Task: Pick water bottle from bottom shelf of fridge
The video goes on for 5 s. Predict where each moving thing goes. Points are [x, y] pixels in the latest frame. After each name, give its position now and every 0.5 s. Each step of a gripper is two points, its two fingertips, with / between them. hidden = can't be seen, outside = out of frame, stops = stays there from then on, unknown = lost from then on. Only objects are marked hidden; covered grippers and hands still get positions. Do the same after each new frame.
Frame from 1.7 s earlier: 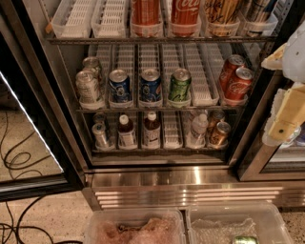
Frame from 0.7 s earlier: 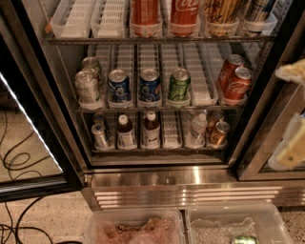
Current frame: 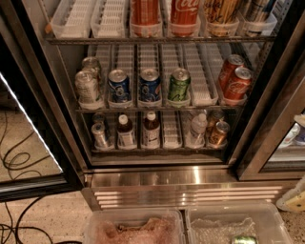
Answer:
robot gripper: [278, 204]/[295, 118] [263, 197]/[296, 124] [247, 190]/[298, 130] [239, 177]/[299, 131] [232, 164]/[300, 133] [240, 166]/[303, 150] [248, 168]/[303, 168] [228, 167]/[288, 170] [216, 169]/[275, 161] [206, 181]/[262, 154] [203, 191]/[252, 154]

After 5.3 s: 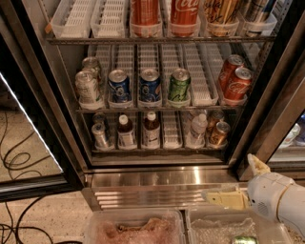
robot gripper: [202, 194]/[249, 155] [186, 197]/[232, 159] [170, 200]/[214, 163] [163, 198]/[210, 169] [160, 193]/[208, 169] [160, 192]/[209, 168] [161, 188]/[211, 168] [163, 187]/[213, 168] [166, 183]/[214, 163] [170, 177]/[217, 158] [174, 170]/[222, 153]

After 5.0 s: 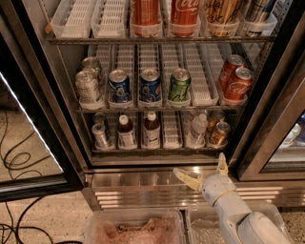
robot gripper: [174, 170]/[222, 153] [171, 165]/[217, 149] [168, 162]/[214, 146] [168, 158]/[213, 145] [168, 156]/[213, 144] [170, 154]/[210, 143] [171, 153]/[209, 143] [171, 152]/[211, 142] [171, 151]/[213, 142] [175, 143]/[214, 136] [176, 143]/[212, 136]

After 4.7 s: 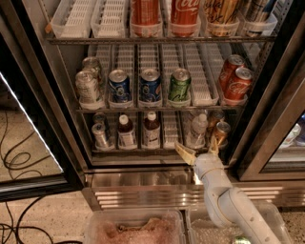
robot gripper: [175, 143]/[213, 136] [176, 143]/[212, 136] [176, 141]/[210, 135] [175, 138]/[207, 132] [176, 135]/[207, 131] [179, 132]/[208, 131] [183, 130]/[210, 132] [183, 130]/[210, 132] [182, 130]/[211, 132] [181, 127]/[209, 128] [179, 126]/[211, 128]

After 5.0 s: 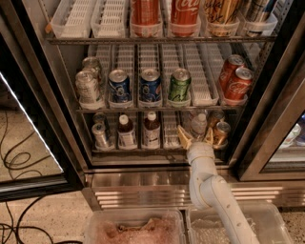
robot gripper: [179, 126]/[211, 128] [185, 127]/[208, 127] [188, 127]/[207, 127] [188, 128]/[207, 127] [188, 126]/[207, 126] [188, 125]/[208, 124] [188, 124]/[208, 124] [186, 123]/[206, 124] [187, 123]/[207, 124] [190, 124]/[210, 125] [192, 128]/[213, 128]

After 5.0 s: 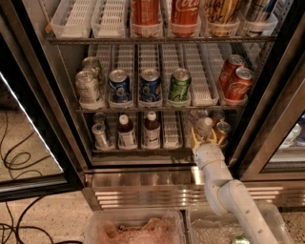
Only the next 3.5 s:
clear water bottle: [202, 131] [203, 134] [198, 134] [194, 132] [190, 140] [187, 155] [186, 173] [185, 184]
clear water bottle: [196, 122] [197, 123] [198, 125] [198, 126] [199, 128] stops
robot gripper: [192, 128]/[213, 128] [193, 132]/[214, 130] [188, 132]/[210, 129] [183, 131]/[206, 127] [179, 140]/[201, 133] [175, 158]/[195, 144] [174, 178]/[191, 161] [173, 191]/[189, 172]

